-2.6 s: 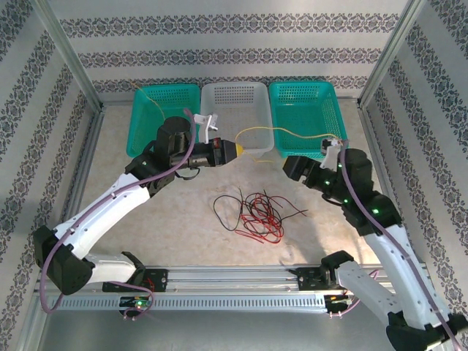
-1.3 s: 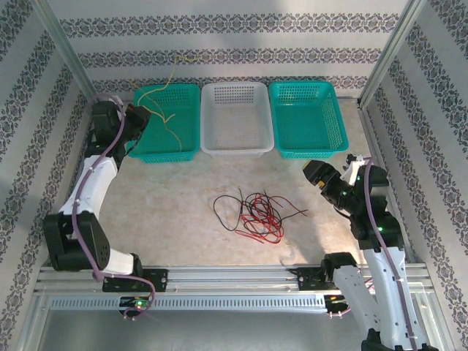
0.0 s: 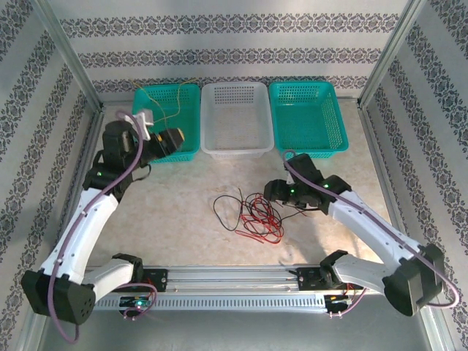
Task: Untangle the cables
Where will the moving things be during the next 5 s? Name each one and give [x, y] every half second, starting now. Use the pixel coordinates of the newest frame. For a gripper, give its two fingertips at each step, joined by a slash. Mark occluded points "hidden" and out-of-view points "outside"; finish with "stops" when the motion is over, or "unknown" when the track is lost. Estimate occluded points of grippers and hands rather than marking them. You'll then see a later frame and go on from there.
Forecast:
black cable: [265, 214] [265, 214] [265, 214] [262, 198] [258, 179] [254, 159] [273, 141] [304, 124] [331, 114] [318, 118] [301, 132]
robot's left gripper: [170, 137]/[181, 133] [191, 185]/[202, 184] [192, 185]/[201, 184] [193, 185]/[201, 184] [213, 178]/[220, 177] [231, 169]/[239, 170] [240, 169]/[246, 172] [244, 182]/[251, 186] [236, 183]/[245, 187] [229, 190]/[239, 193] [222, 191]/[234, 194]
robot's right gripper: [267, 194]/[283, 198] [265, 210]/[278, 210] [274, 219]/[284, 219] [277, 217]/[277, 217] [270, 185]/[270, 185] [270, 163]/[270, 163] [285, 147]/[285, 147] [312, 128]/[313, 128] [350, 114]/[350, 114] [336, 102]/[340, 106] [308, 117]/[320, 124]

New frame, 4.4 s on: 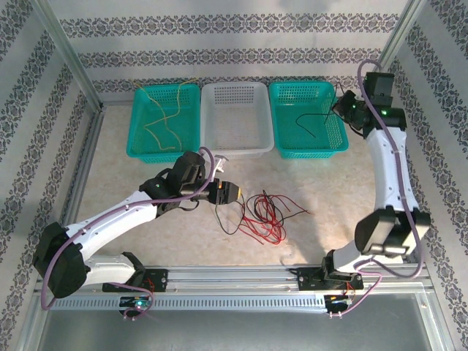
black cable: [322, 115] [301, 132] stops
robot's left gripper: [230, 189]/[240, 192] [223, 189]/[236, 193] [229, 202]/[237, 204] [233, 215]/[242, 221] [234, 224]/[241, 231] [237, 222]/[242, 228] [239, 217]/[243, 222] [240, 212]/[246, 221] [243, 215]/[247, 223] [246, 219]/[246, 219] [238, 206]/[238, 206]
robot's right gripper: [339, 107]/[340, 107] [319, 107]/[330, 115] [281, 189]/[294, 192] [284, 193]/[297, 197] [287, 189]/[300, 195] [286, 191]/[299, 196] [286, 191]/[298, 196] [286, 191]/[298, 197] [286, 191]/[298, 197] [285, 192]/[297, 198] [257, 221]/[267, 220]

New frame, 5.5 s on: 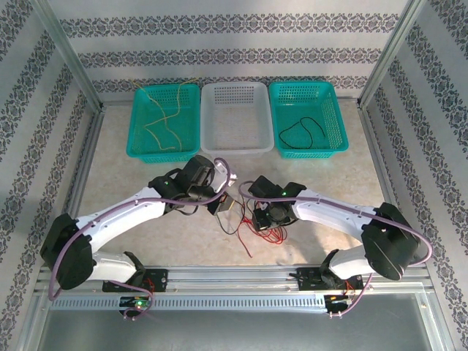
red cable: [256, 227] [255, 227] [255, 227] [254, 218] [255, 182] [253, 143] [253, 126] [257, 135] [244, 108] [231, 87] [235, 76]
red cable: [275, 213] [275, 213] [275, 213] [270, 211] [260, 209] [250, 206] [233, 205] [228, 201] stops
black cable: [271, 211] [271, 211] [271, 211] [271, 211] [270, 210] [265, 207] [259, 203] stops
red cable: [268, 222] [265, 222] [265, 222] [259, 217] [249, 214] [241, 212] [230, 214] stops
red cable: [268, 228] [267, 227] [266, 227] [260, 221] [247, 218] [235, 214] [219, 219] stops
black cable: [232, 214] [231, 212] [230, 211] [228, 208] [226, 203] stops
black cable: [266, 209] [266, 209] [266, 209] [266, 210] [264, 213] [260, 213] [255, 209] stops
robot's left gripper: [233, 202]/[233, 202] [229, 198]/[229, 198] [222, 194]/[224, 195] [221, 193]/[225, 196] [228, 168]/[235, 174] [250, 160]/[256, 171] [266, 149]/[267, 149] [263, 135]/[263, 135] [256, 116]/[256, 116] [231, 73]/[231, 73] [242, 61]/[242, 61]
robot's right gripper: [259, 225]/[269, 223] [254, 222]/[265, 218] [254, 229]/[265, 225] [257, 226]/[257, 226] [259, 168]/[259, 168] [261, 128]/[261, 128] [260, 120]/[260, 120] [261, 134]/[275, 136] [262, 158]/[274, 163] [279, 183]/[292, 189] [283, 189]/[297, 195]

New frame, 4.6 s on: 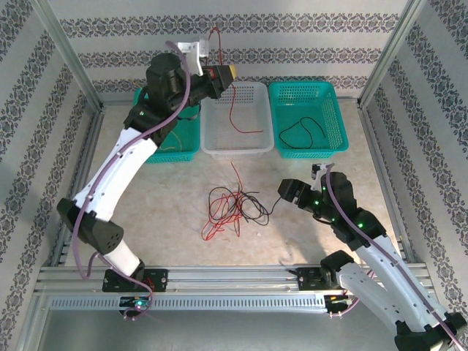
red cable: [229, 83] [237, 75] [233, 95] [228, 115] [227, 124] stops
red cable: [228, 200] [228, 200] [228, 200] [228, 200] [228, 200] [231, 194] [239, 178] [254, 153] [266, 135] [270, 131] [267, 131]
black cable: [259, 204] [259, 204] [259, 204] [259, 204] [259, 204] [254, 201] [245, 196] [252, 198] stops
red cable: [229, 214] [229, 214] [229, 214] [229, 214] [229, 214] [230, 214] [235, 214] [247, 215] stops
red cable: [217, 222] [217, 222] [217, 222] [217, 222] [217, 222] [219, 221] [226, 220] [239, 223] [239, 222] stops
robot's left gripper: [232, 69]/[232, 69] [244, 66]/[244, 66] [236, 99]/[250, 100] [203, 132]/[217, 134] [194, 161]/[206, 161] [197, 162]/[209, 162] [226, 153]/[237, 160] [253, 154]/[260, 160] [249, 169]/[256, 175] [249, 147]/[256, 158] [264, 146]/[264, 146]
robot's right gripper: [280, 185]/[294, 191] [284, 190]/[298, 196] [279, 189]/[295, 194] [253, 190]/[270, 190] [233, 173]/[248, 172] [240, 168]/[240, 167] [248, 141]/[248, 141] [263, 115]/[264, 115] [289, 89]/[289, 89] [289, 88]/[290, 88] [286, 92]/[288, 92]

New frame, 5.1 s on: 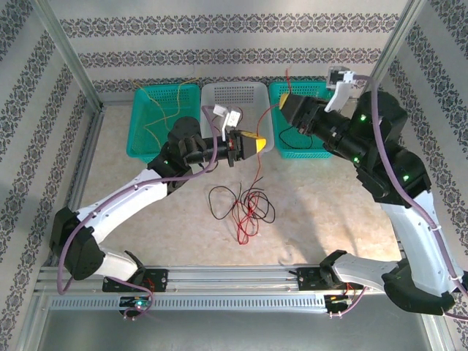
red cable: [266, 132] [262, 95] [239, 68] [243, 86] [244, 98] [245, 109] [246, 118] stops
black cable: [252, 200] [252, 200] [252, 200] [252, 199] [253, 197] [254, 195] [256, 188] [257, 162] [258, 141] [265, 133] [275, 122]
robot's left gripper: [265, 141]/[265, 141] [253, 98]/[253, 98] [232, 73]/[232, 73] [232, 87]/[238, 86] [219, 112]/[229, 110] [207, 161]/[216, 160] [239, 178]/[246, 179] [245, 172]/[252, 172] [252, 160]/[258, 164] [254, 161]/[260, 167] [264, 170]/[266, 172]
robot's right gripper: [283, 96]/[290, 98] [260, 155]/[276, 159] [281, 190]/[297, 195] [285, 199]/[301, 204] [266, 199]/[284, 200] [260, 198]/[265, 198] [261, 179]/[262, 179] [272, 153]/[272, 152] [278, 129]/[278, 129] [279, 122]/[279, 122] [286, 106]/[286, 106]

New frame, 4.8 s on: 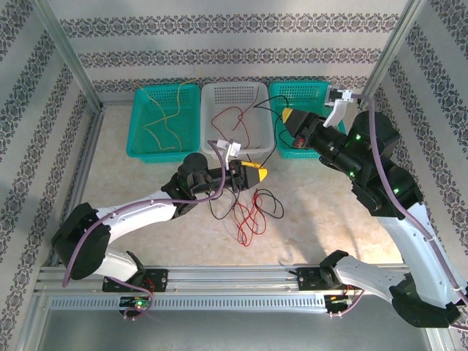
black cable: [271, 128] [281, 113] [292, 115] [303, 117] [302, 121] [301, 126] stops
red cable: [253, 214] [253, 214] [253, 214] [253, 214] [253, 214] [253, 214] [253, 214] [252, 210] [255, 196] [258, 178] [261, 164]
red cable: [245, 223] [245, 223] [245, 223] [245, 223] [245, 223] [245, 223] [244, 222] [241, 218] [241, 208] [241, 196] [241, 186]
robot's left gripper: [262, 168]/[266, 171] [266, 171]/[270, 175] [250, 175]/[259, 179] [225, 184]/[240, 187] [219, 185]/[231, 185] [220, 181]/[229, 180] [218, 185]/[227, 184] [219, 186]/[231, 185] [240, 180]/[254, 181] [235, 184]/[247, 185] [212, 164]/[223, 164]
robot's right gripper: [285, 111]/[285, 111] [298, 90]/[298, 91] [338, 59]/[338, 59] [319, 74]/[326, 82] [278, 134]/[290, 139] [261, 206]/[272, 207] [258, 204]/[267, 205] [259, 198]/[259, 198] [258, 174]/[258, 174] [273, 142]/[274, 142] [280, 140]/[280, 140]

